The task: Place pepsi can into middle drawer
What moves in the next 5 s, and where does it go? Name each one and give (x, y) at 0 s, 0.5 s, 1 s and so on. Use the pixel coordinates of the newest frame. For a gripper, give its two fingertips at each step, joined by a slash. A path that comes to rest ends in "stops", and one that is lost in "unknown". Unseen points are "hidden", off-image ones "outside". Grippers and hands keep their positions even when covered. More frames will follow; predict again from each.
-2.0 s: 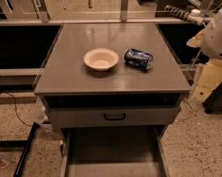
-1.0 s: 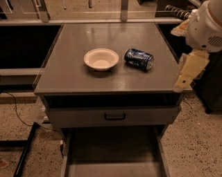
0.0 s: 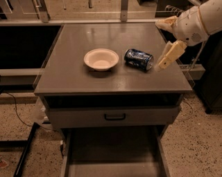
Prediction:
robot gripper with yellowish fingers: (156, 69)/(156, 24) (154, 69)/(154, 24) (152, 68)/(152, 25) (142, 71)/(145, 34) (139, 71)/(144, 39) (138, 72)/(145, 41) (137, 72)/(145, 41) (137, 67)/(142, 47) (136, 64)/(141, 48) stops

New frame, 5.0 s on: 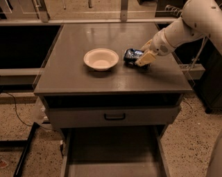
blue Pepsi can: (138, 58) (141, 60) (148, 66) (155, 72) (161, 79) (166, 93) (174, 112) (160, 119) (154, 122) (141, 134) (132, 144)
robot gripper with yellowish fingers: (137, 64)/(141, 49) (140, 66)/(143, 51) (148, 72)/(151, 56) (154, 80)/(157, 63) (161, 87)/(163, 69) (165, 103)/(167, 83) (174, 124)/(176, 102) (159, 129)/(161, 110) (154, 130)/(155, 113) (140, 143)/(142, 126) (131, 152)/(133, 136)

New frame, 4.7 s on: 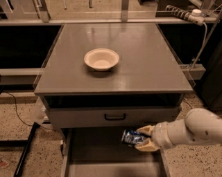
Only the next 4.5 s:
blue Pepsi can: (136, 139) (130, 147) (124, 155) (128, 151) (131, 146) (125, 151) (124, 154) (123, 156) (123, 157) (123, 159)
robot gripper with yellowish fingers: (136, 147)/(137, 130) (129, 155)/(131, 139) (122, 163)/(125, 148) (126, 158)/(129, 144) (129, 153)/(134, 140) (123, 157)/(128, 144) (122, 161)/(126, 147) (122, 163)/(125, 149) (122, 165)/(124, 150) (121, 167)/(124, 150)

